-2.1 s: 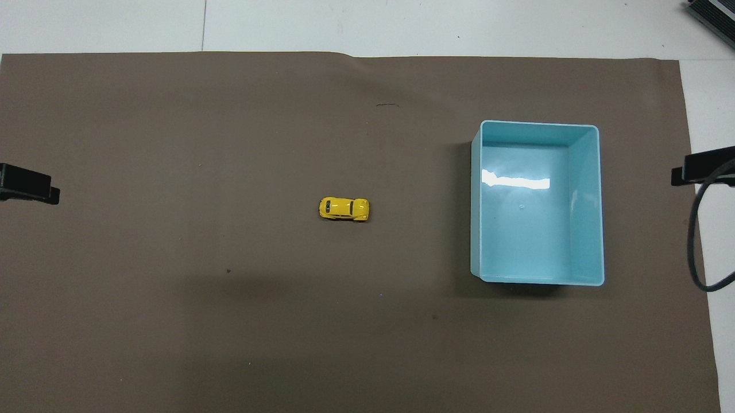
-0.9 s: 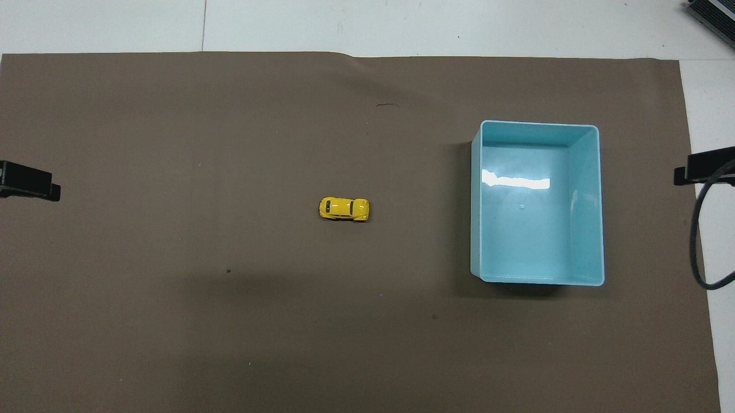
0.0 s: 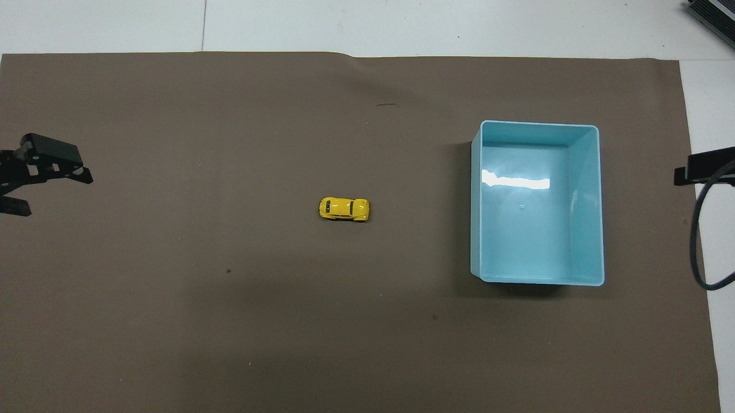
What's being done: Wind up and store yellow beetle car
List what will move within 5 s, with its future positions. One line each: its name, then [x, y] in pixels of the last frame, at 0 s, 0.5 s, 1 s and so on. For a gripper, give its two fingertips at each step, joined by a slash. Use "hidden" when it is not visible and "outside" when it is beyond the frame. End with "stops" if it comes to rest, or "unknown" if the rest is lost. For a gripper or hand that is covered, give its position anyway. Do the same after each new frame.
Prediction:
robot's left gripper: [84, 176]/[24, 207] [112, 164]/[69, 214] [151, 151]/[136, 210] [212, 139]/[218, 191] [294, 156]/[298, 200] [328, 178]/[328, 219] [335, 182]/[336, 221] [335, 188]/[336, 215] [335, 193]/[336, 210] [332, 192]/[334, 209] [319, 189]/[321, 207]

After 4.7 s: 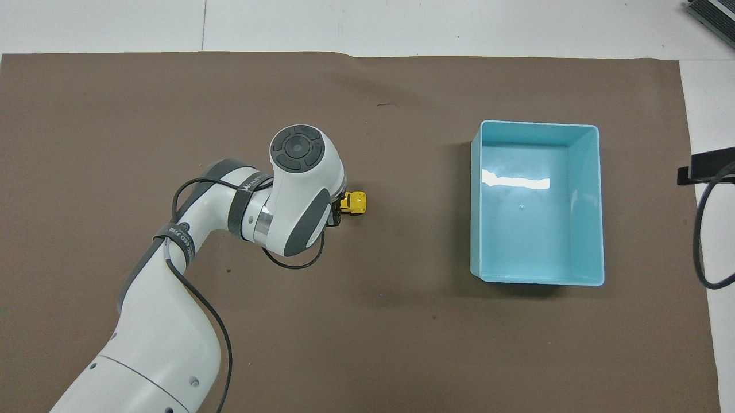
yellow beetle toy car: [341, 203] [329, 201] [311, 197] [298, 194] [307, 194] [349, 197] [441, 197] [445, 199] stops
robot's left gripper: [328, 191]/[330, 208] [312, 188]/[314, 205] [296, 185]/[298, 202] [282, 182]/[283, 199] [270, 173]/[271, 200] [264, 163]/[265, 202] [263, 163]/[264, 201] [254, 149]/[255, 190] [236, 127]/[233, 172] [186, 114]/[173, 166] [158, 118]/[127, 167]
robot's right gripper: outside/[685, 177] outside/[685, 177] outside/[685, 177] outside/[685, 177] outside/[688, 177] outside/[689, 177] outside/[688, 177] outside/[680, 177] [700, 180]/[632, 190] [671, 174]/[612, 207] [625, 175]/[581, 225]

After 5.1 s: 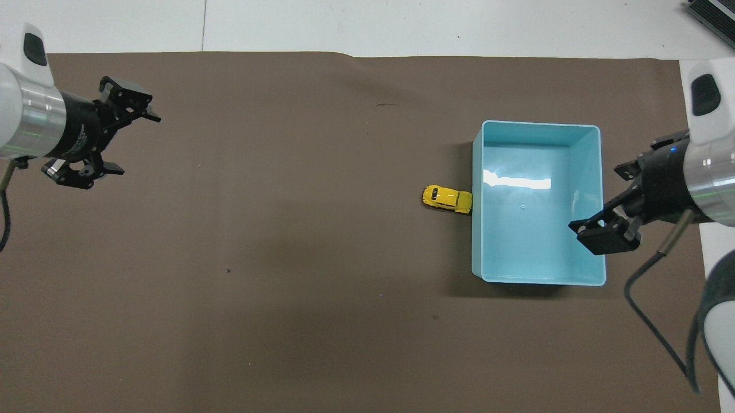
robot's left gripper: [153, 118]/[119, 167] [115, 141]/[65, 177] [74, 164]/[15, 192] [32, 184]/outside [22, 203]/outside [28, 223]/outside [32, 222]/outside [56, 218]/outside [54, 213]/outside [56, 213]/outside [59, 213]/outside
robot's right gripper: [619, 175]/[578, 226] [598, 169]/[572, 228] [554, 162]/[545, 220] [514, 163]/[513, 219] [491, 152]/[491, 206] [482, 149]/[482, 202] [473, 152]/[475, 201] [465, 156]/[467, 203] [451, 165]/[453, 210] [447, 166]/[448, 209] [445, 173]/[446, 214]

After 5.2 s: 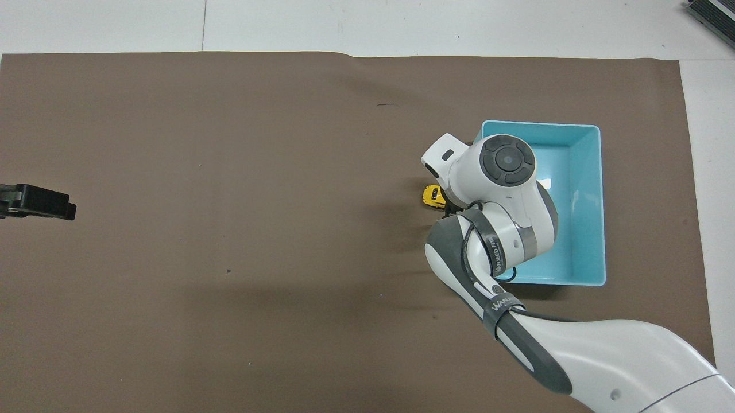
yellow beetle toy car: [448, 200] [448, 200] [448, 200] [444, 200] [439, 192] [439, 185] [454, 184] [486, 183] [520, 187] [532, 197] [531, 205]
robot's right gripper: [446, 176]/[447, 216] [452, 175]/[452, 214] [449, 179]/[450, 213] [446, 188]/[446, 207] [441, 181]/[441, 200] [440, 173]/[440, 194] [455, 172]/[455, 195] [489, 169]/[489, 192] [522, 178]/[523, 200] [534, 186]/[535, 208] [532, 195]/[533, 215]

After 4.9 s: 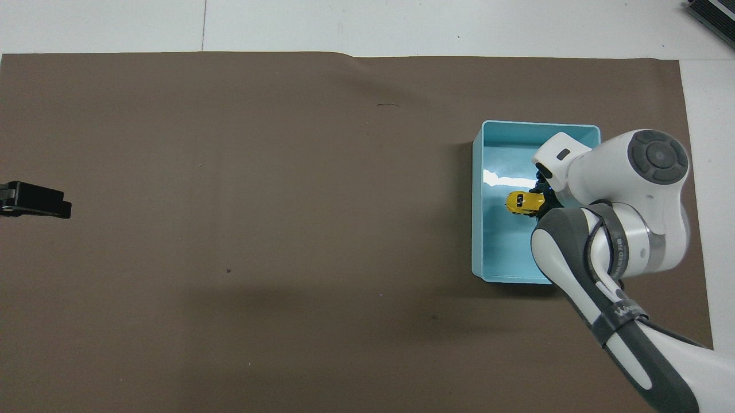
yellow beetle toy car: [532, 204] [526, 209] [523, 212] stops
robot's right gripper: [534, 193]/[534, 214] [527, 198]/[528, 219] [524, 201]/[525, 221] [521, 202]/[522, 222] [521, 202]/[522, 223] [522, 192]/[525, 231] [527, 185]/[530, 225] [541, 174]/[544, 217] [558, 160]/[560, 206] [576, 148]/[577, 197] [602, 149]/[601, 202]

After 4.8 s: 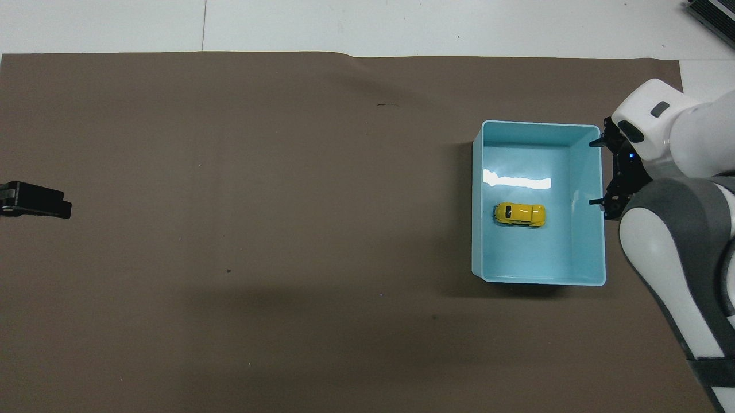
robot's right gripper: [595, 147]/[595, 199] [630, 159]/[621, 213] [656, 167]/[634, 219] [672, 184]/[627, 222] [677, 197]/[618, 216] [688, 194]/[627, 208] [686, 190]/[624, 200] [688, 188]/[625, 198] [706, 189]/[642, 196] [714, 189]/[648, 194] [715, 187]/[648, 192]

